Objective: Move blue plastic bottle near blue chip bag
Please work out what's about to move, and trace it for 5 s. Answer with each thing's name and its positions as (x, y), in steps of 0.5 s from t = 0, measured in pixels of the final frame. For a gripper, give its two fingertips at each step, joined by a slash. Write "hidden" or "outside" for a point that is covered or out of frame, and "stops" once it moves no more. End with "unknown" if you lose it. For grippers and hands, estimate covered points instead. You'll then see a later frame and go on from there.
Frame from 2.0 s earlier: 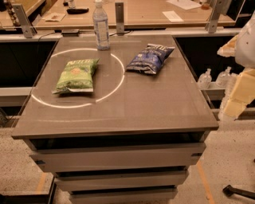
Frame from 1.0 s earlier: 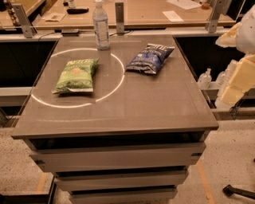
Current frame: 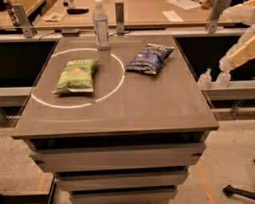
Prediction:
robot gripper: (222, 67)/(224, 14) (210, 57)/(216, 14) (198, 47)/(207, 13) (189, 48)/(202, 14) (172, 46)/(189, 15) (152, 43)/(175, 16) (137, 40)/(165, 18) (121, 41)/(149, 22) (111, 44)/(133, 28) (113, 37)/(132, 20) (114, 30)/(131, 12)

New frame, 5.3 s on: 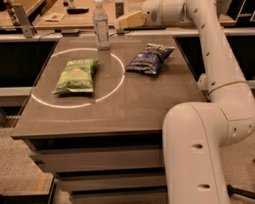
robot gripper: (116, 25)/(130, 7) (111, 21)/(129, 3) (108, 23)/(128, 6) (104, 25)/(126, 8) (101, 25)/(123, 9) (99, 25)/(120, 10) (98, 26)/(116, 12) (96, 29)/(112, 15) (93, 30)/(108, 16) (91, 30)/(105, 17) (89, 29)/(102, 18)

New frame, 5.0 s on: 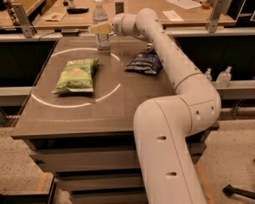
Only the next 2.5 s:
clear plastic water bottle: (101, 26) (102, 25) (105, 24) (110, 22) (116, 20) (124, 25)
robot gripper: (89, 29)/(102, 18) (93, 27)/(101, 20) (98, 26)/(103, 20) (103, 24)/(109, 19) (109, 23)/(116, 17) (117, 27)/(124, 21)

